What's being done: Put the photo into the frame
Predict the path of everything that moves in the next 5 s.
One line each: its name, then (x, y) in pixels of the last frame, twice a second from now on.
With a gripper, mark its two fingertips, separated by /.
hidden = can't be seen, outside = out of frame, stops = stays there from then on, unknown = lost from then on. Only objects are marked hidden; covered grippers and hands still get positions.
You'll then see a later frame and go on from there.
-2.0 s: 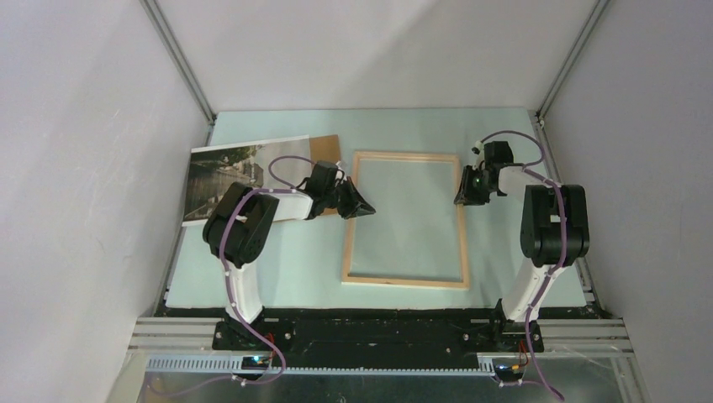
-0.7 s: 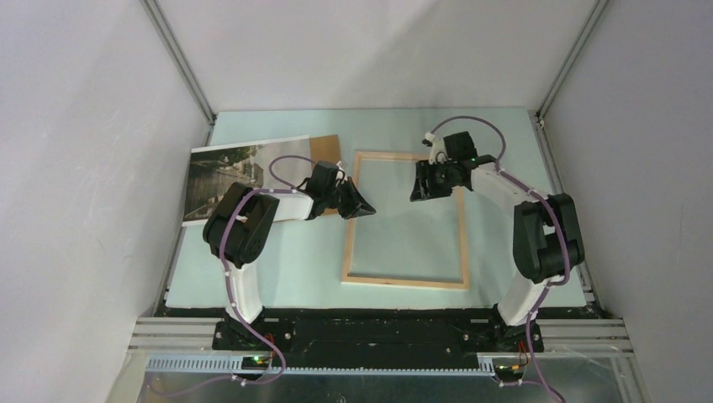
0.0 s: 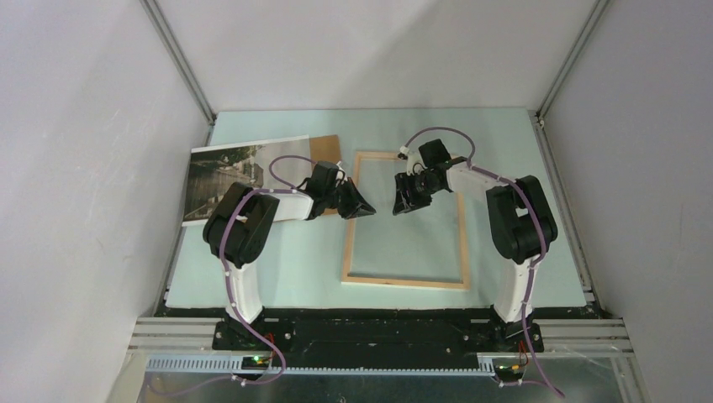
robot's left gripper: (375, 212)/(375, 212) (371, 216)/(375, 213) (367, 219)/(378, 213) (360, 219)/(379, 210) (356, 219)/(378, 210) (345, 217)/(369, 209) (341, 212)/(365, 207) (324, 184)/(350, 189) (298, 174)/(328, 184) (283, 180)/(313, 187) (270, 184)/(300, 188)
robot's right gripper: (394, 213)/(404, 211) (399, 211)/(408, 210) (401, 211)/(409, 210) (402, 210)/(411, 209) (403, 209)/(412, 209) (404, 209)/(413, 209) (405, 206)/(416, 205) (433, 183)/(449, 183) (458, 189)/(471, 191) (461, 193)/(470, 194) (455, 193)/(464, 195)

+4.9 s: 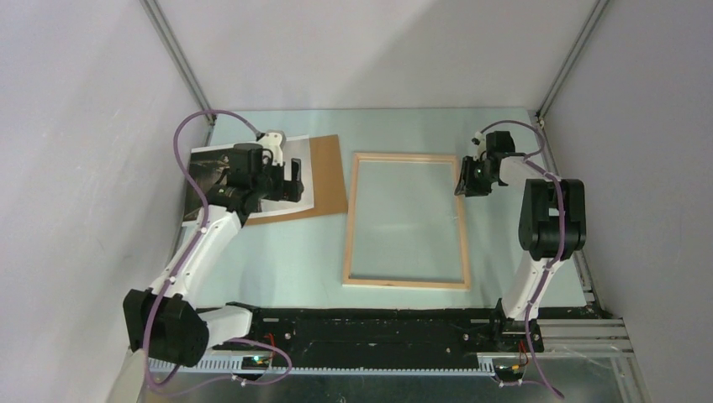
printed photo: (248, 178) (248, 178) (248, 178) (248, 178) (248, 178) (248, 178) (247, 178) (247, 176) (253, 177) (266, 180) (293, 187)
robot's left gripper: (271, 183)/(302, 187) (258, 188)/(288, 193) (257, 192)/(286, 198) (257, 198)/(285, 207) (270, 200)/(296, 212) (292, 192)/(315, 205) (298, 199)/(317, 209) (301, 201)/(309, 205) (306, 204)/(306, 204) (318, 189)/(318, 189) (353, 162)/(353, 162)
robot's right gripper: (456, 193)/(465, 194) (456, 196)/(461, 196) (467, 191)/(472, 193) (460, 186)/(474, 190) (409, 182)/(426, 177) (412, 187)/(428, 182) (418, 191)/(433, 187) (419, 191)/(434, 188) (419, 193)/(433, 190) (410, 193)/(424, 191) (378, 189)/(393, 182)

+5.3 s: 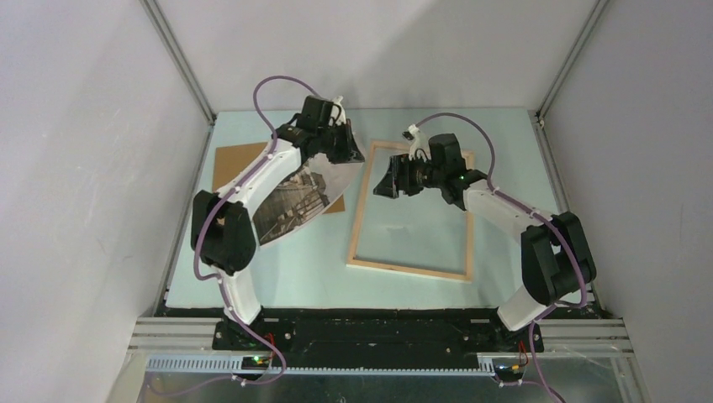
printed photo: (302, 189) (316, 190) (320, 191) (324, 192) (331, 191) (344, 183) (360, 173) (372, 171) (378, 171) (382, 163) (384, 151)
robot's left gripper: (364, 160)/(364, 160) (378, 154)/(378, 154) (382, 154)/(382, 154) (386, 160)/(386, 160) (388, 165)/(388, 164) (354, 170)/(380, 166) (362, 165)/(390, 181) (371, 172)/(388, 187) (387, 171)/(392, 176) (390, 168)/(390, 168) (386, 145)/(386, 145)
robot's right gripper: (374, 191)/(390, 187) (364, 182)/(379, 182) (362, 186)/(376, 189) (368, 188)/(376, 191) (379, 183)/(380, 183) (394, 175)/(394, 175) (401, 156)/(401, 156) (409, 153)/(409, 153) (414, 155)/(414, 155) (421, 146)/(425, 152) (473, 122)/(482, 136)

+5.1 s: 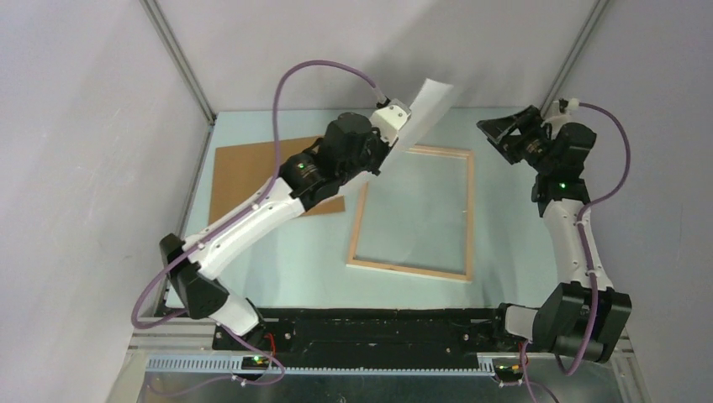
printed photo: (384, 150) (406, 161) (414, 189) (415, 204) stops
robot's left gripper: (387, 144)/(387, 144) (402, 147)/(402, 147) (394, 169)/(394, 169) (389, 174)/(389, 174) (386, 182)/(386, 182) (384, 185)/(384, 185) stops
robot's right gripper: (479, 123)/(488, 136) (500, 134)/(510, 148) (496, 142)/(507, 155) (487, 148)/(499, 160) (487, 158)/(501, 170) (482, 171)/(496, 182) stops

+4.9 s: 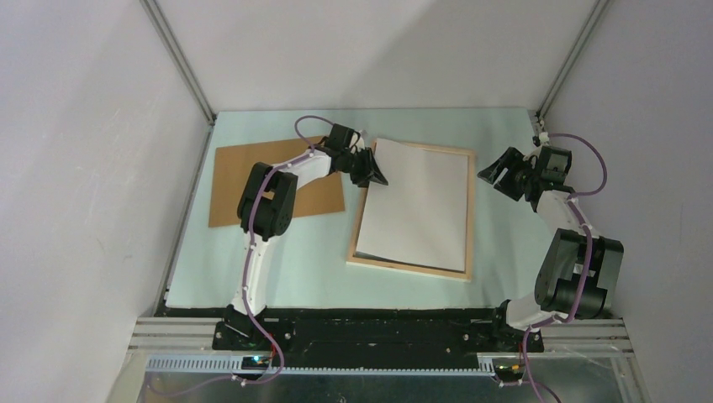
robot's left gripper: (383, 186)/(388, 184) (374, 187)/(393, 178) (367, 183)/(390, 177) (358, 174)/(382, 171) (298, 162)/(327, 171) (219, 191)/(249, 186) (211, 222)/(238, 209) (208, 224)/(234, 210) (203, 220)/(230, 208) (205, 219)/(231, 209) (209, 222)/(235, 213)
robot's right gripper: (480, 174)/(494, 185) (480, 174)/(494, 185) (480, 174)/(495, 185) (479, 174)/(494, 185) (451, 175)/(469, 180) (368, 186)/(386, 174) (332, 188)/(348, 178) (332, 197)/(348, 188) (333, 189)/(349, 181) (333, 197)/(349, 191) (331, 199)/(347, 194)

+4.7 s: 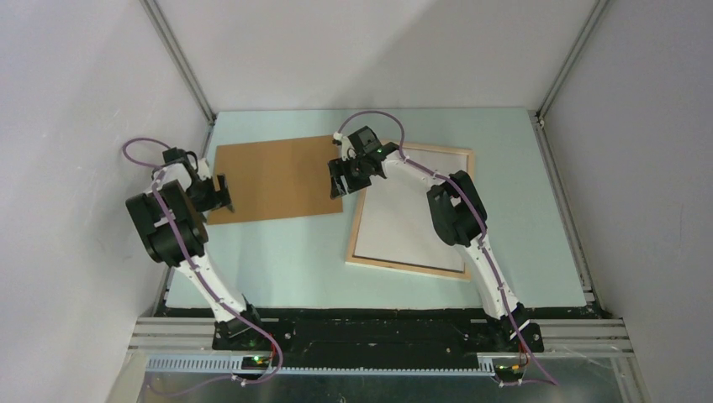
printed photo: (414, 206) (414, 206) (414, 206) (421, 206) (427, 206) (433, 206) stops
wooden picture frame: (414, 207) (414, 207) (415, 207) (421, 207) (428, 207) (433, 207) stops
brown backing board: (275, 179) (277, 179) (284, 184) (289, 187) (294, 190) stops
robot's left gripper: (208, 220)/(234, 211) (212, 225)/(237, 217) (223, 238)/(249, 230) (250, 242)/(276, 243) (287, 253)/(309, 263) (292, 222)/(315, 236) (245, 170)/(273, 174) (231, 168)/(257, 168) (236, 179)/(261, 178) (240, 182)/(264, 180) (242, 184)/(266, 183)
robot's right gripper: (332, 198)/(348, 192) (331, 199)/(346, 194) (335, 196)/(351, 191) (344, 180)/(360, 172) (353, 173)/(371, 165) (342, 173)/(361, 162) (336, 212)/(353, 199) (325, 231)/(341, 219) (324, 235)/(340, 225) (319, 223)/(336, 217) (330, 205)/(349, 201)

